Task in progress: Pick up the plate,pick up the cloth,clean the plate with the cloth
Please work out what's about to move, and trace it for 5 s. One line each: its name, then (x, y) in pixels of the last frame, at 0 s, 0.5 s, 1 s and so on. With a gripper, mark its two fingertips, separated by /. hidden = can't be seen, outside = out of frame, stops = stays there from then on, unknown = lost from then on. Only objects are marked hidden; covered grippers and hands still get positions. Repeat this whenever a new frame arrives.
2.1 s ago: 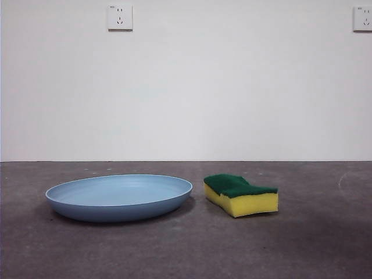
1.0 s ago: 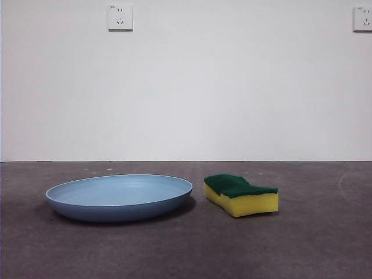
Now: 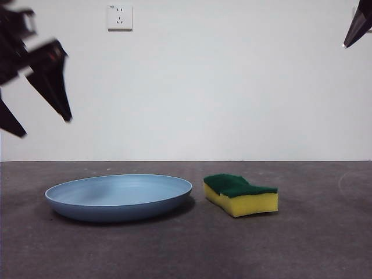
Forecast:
blue plate: (119, 198) (119, 198) (120, 186) (107, 146) (89, 130) (84, 128) (95, 133) (156, 137) (196, 126) (203, 123) (196, 132)
yellow and green sponge: (240, 195) (240, 195) (240, 195) (240, 195) (241, 195) (240, 194) (235, 160) (220, 96) (190, 108) (186, 122) (224, 119)
left gripper: (69, 120)/(24, 135) (80, 187)/(44, 191) (77, 179)/(61, 180) (63, 121)/(60, 121) (47, 103)/(44, 102) (42, 101)/(38, 100) (52, 107)/(48, 106) (106, 113)/(102, 113) (141, 106)/(137, 106) (146, 105)/(142, 105) (135, 112)/(131, 112)
right gripper: (345, 47)/(371, 73) (346, 48)/(371, 76) (319, 54)/(354, 83) (241, 91)/(291, 114) (216, 152)/(261, 159) (220, 191)/(249, 190) (232, 158)/(239, 159) (220, 89)/(226, 92) (189, 98)/(197, 101) (182, 113)/(191, 116) (218, 117)/(226, 119)

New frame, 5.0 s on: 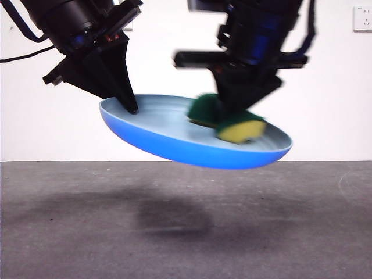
blue plate: (195, 132) (210, 115) (191, 138) (193, 128) (166, 143) (131, 183) (125, 200) stops
yellow and green sponge: (226, 119) (167, 115) (240, 132) (194, 112) (215, 137) (239, 120) (249, 114) (266, 122) (273, 142) (272, 198) (277, 194)
left gripper: (135, 113)/(131, 113) (152, 97)/(148, 98) (130, 115)/(126, 115) (132, 112)/(128, 112) (116, 119)/(112, 119) (88, 160)/(84, 160) (87, 191)/(69, 190) (99, 151)/(57, 151) (109, 51)/(65, 56) (77, 69)/(31, 70) (68, 68)/(23, 69)
right gripper: (219, 117)/(227, 119) (161, 108)/(170, 112) (234, 134)/(241, 136) (194, 109)/(202, 111) (210, 131)/(218, 134) (232, 122)/(239, 123) (242, 116)/(249, 117) (261, 122)/(268, 123) (268, 139)/(275, 141) (266, 197)/(275, 198) (236, 203)/(291, 193)

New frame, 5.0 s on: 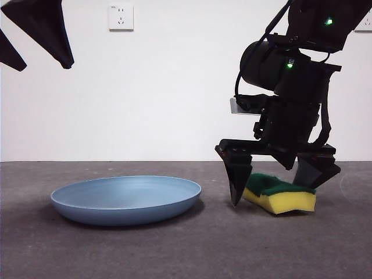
left gripper: (69, 67)/(23, 69) (61, 75)/(28, 74) (58, 60)/(55, 62) (40, 64)/(38, 68) (27, 77)/(25, 81) (18, 71)/(15, 75) outside outside outside outside outside
right gripper: (235, 205)/(290, 195) (259, 143)/(301, 145) (283, 87)/(287, 89) (294, 83)/(297, 86) (302, 96)/(305, 100) (303, 96)/(305, 100) (302, 96)/(305, 100) (303, 96)/(305, 100) (309, 93)/(311, 96) outside outside

